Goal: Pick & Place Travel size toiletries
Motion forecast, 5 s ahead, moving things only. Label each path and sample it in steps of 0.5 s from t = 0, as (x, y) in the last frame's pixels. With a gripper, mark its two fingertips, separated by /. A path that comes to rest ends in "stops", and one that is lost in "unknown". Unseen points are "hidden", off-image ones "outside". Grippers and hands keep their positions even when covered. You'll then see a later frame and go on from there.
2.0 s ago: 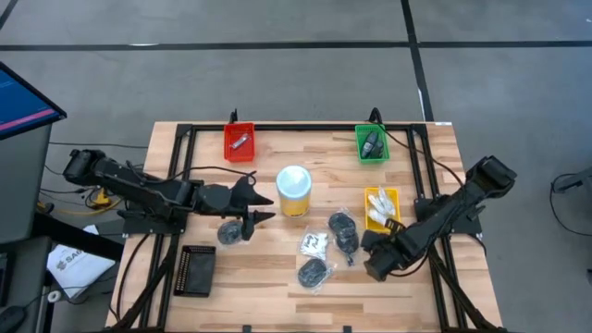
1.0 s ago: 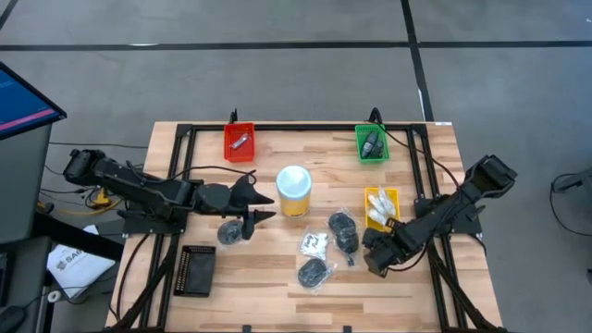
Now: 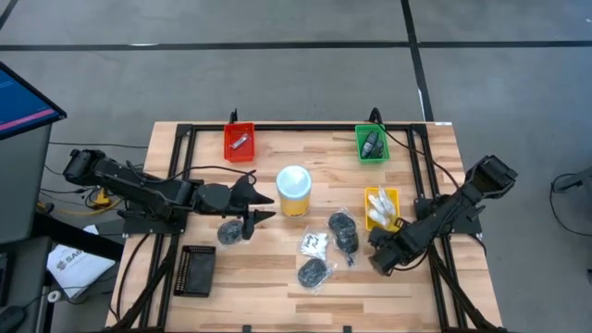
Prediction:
silver nail clipper: hidden hidden hidden hidden hidden hidden hidden hidden hidden (299, 213) (290, 203)
robot's right gripper: (386, 249)/(388, 246) (381, 255)/(382, 252) (388, 249)/(390, 245) (390, 248)/(395, 239) (390, 247)/(395, 238) (389, 248)/(390, 245) (384, 252)/(384, 252) (373, 252)/(373, 252) (336, 235)/(336, 234) (303, 216)/(303, 215) (294, 209)/(294, 208)

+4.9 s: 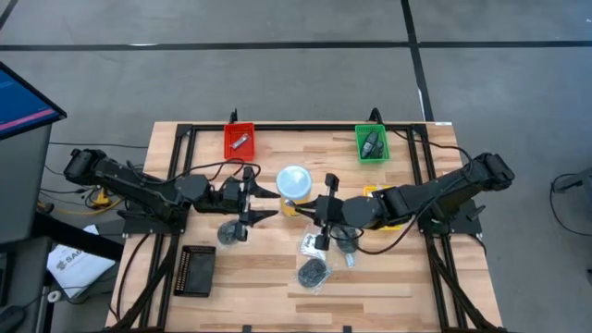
silver nail clipper: (290, 203) (289, 203) (287, 206) (286, 208) (284, 206) (276, 191) (264, 166) (253, 142) hidden hidden hidden
robot's left gripper: (281, 197)/(280, 211) (288, 198)/(287, 213) (294, 201)/(292, 216) (294, 207)/(292, 218) (294, 212)/(293, 214) (286, 203)/(285, 205) (269, 161)/(270, 163) (252, 137)/(253, 138) (244, 134)/(245, 135) (242, 141)/(244, 141) (241, 139)/(244, 140)
robot's right gripper: (295, 209)/(295, 208) (293, 209)/(293, 208) (293, 208)/(293, 207) (289, 210)/(289, 209) (289, 211)/(289, 209) (292, 217)/(293, 210) (300, 229)/(300, 222) (301, 253)/(301, 246) (300, 258)/(300, 251) stops

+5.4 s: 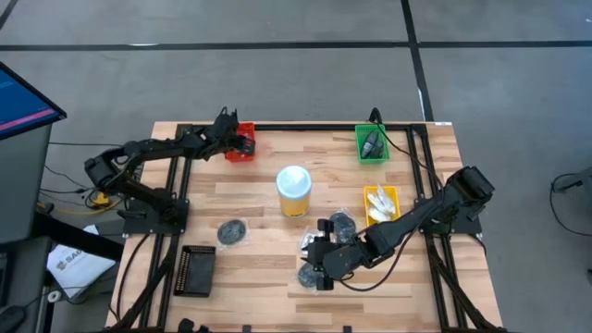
black disc in plastic wrapper: (347, 240) (347, 240) (347, 240) (347, 239) (347, 239) (347, 239) (346, 238) (344, 235) (336, 232) (325, 234) (312, 239)
black disc in plastic wrapper: (341, 224) (341, 224) (341, 224) (341, 224) (341, 224) (341, 224) (341, 223) (339, 221) (342, 213) stops
robot's left gripper: (239, 137)/(246, 139) (240, 135)/(247, 137) (262, 154)/(266, 159) (271, 197)/(273, 205) (269, 218)/(270, 226) (275, 226)/(276, 235) (277, 226)/(278, 235) (277, 226)/(278, 235) (277, 226)/(279, 235) (278, 226)/(279, 235) (283, 227)/(283, 237)
robot's right gripper: (301, 258)/(302, 251) (302, 257)/(303, 250) (314, 252)/(315, 246) (328, 245)/(329, 239) (337, 253)/(338, 248) (342, 256)/(344, 248) (344, 254)/(348, 242) (349, 249)/(351, 243) (351, 246)/(351, 246) (335, 247)/(335, 247) (313, 256)/(313, 256)

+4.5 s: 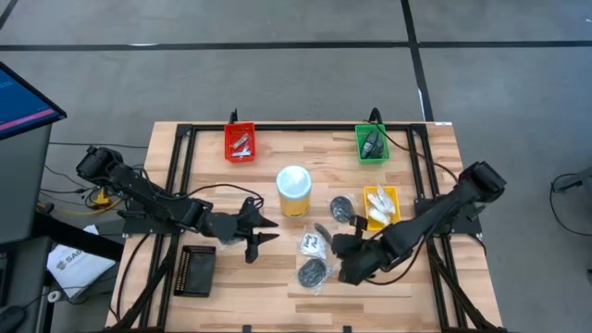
black disc in plastic wrapper: (325, 234) (312, 239) (299, 245) (289, 249) (283, 250) (267, 254) (239, 260) (213, 266) (197, 267) stops
robot's left gripper: (278, 226)/(279, 235) (283, 227)/(283, 237) (285, 233)/(284, 243) (284, 244)/(281, 255) (283, 249)/(282, 251) (266, 251)/(266, 253) (237, 256)/(237, 258) (212, 264)/(212, 265) (196, 260)/(196, 261) (193, 252)/(193, 253) (194, 250)/(195, 253)
robot's right gripper: (335, 247)/(335, 247) (313, 256)/(313, 256) (307, 260)/(307, 260) (303, 256)/(303, 256) (302, 254)/(302, 254) (306, 255)/(306, 250) (308, 254)/(307, 249) stops

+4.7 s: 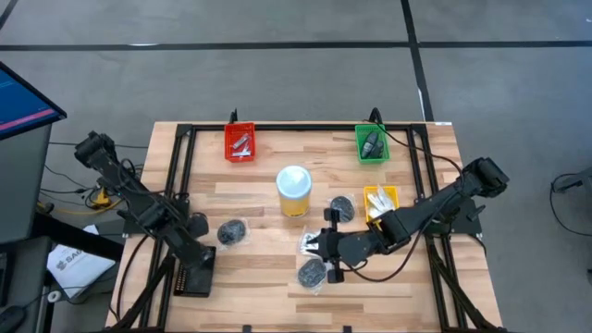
black disc in plastic wrapper: (231, 232) (231, 232) (231, 232) (231, 232) (231, 232) (231, 232) (231, 232) (231, 232) (232, 233) (231, 235) (219, 242)
robot's left gripper: (194, 251)/(194, 253) (195, 248)/(197, 253) (195, 245)/(199, 255) (199, 239)/(204, 249) (222, 230)/(225, 240) (234, 215)/(237, 226) (242, 212)/(245, 222) (241, 215)/(243, 225) (241, 222)/(242, 227) (242, 225)/(242, 225) (230, 227)/(230, 227)

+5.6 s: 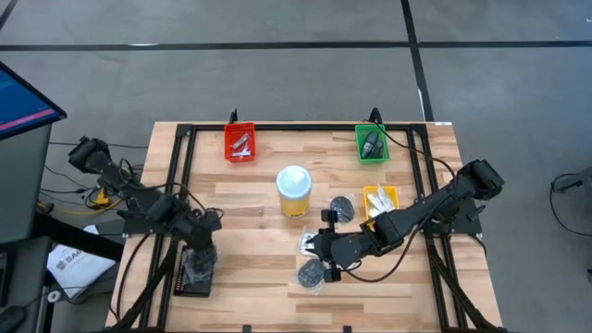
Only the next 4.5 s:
black disc in plastic wrapper: (201, 260) (197, 267) stops
robot's left gripper: (213, 247)/(213, 247) (201, 257)/(201, 257) (201, 257)/(201, 257) (199, 254)/(202, 259) (197, 256)/(200, 263) (198, 252)/(200, 257) (221, 237)/(222, 242) (247, 230)/(248, 236) (260, 231)/(261, 237) (263, 233)/(264, 239)
robot's right gripper: (305, 248)/(305, 243) (306, 249)/(305, 243) (305, 247)/(305, 242) (305, 247)/(305, 242) (305, 247)/(305, 242) (313, 236)/(314, 231) (333, 217)/(334, 213) (339, 220)/(340, 214) (339, 220)/(341, 209) (342, 223)/(343, 213)

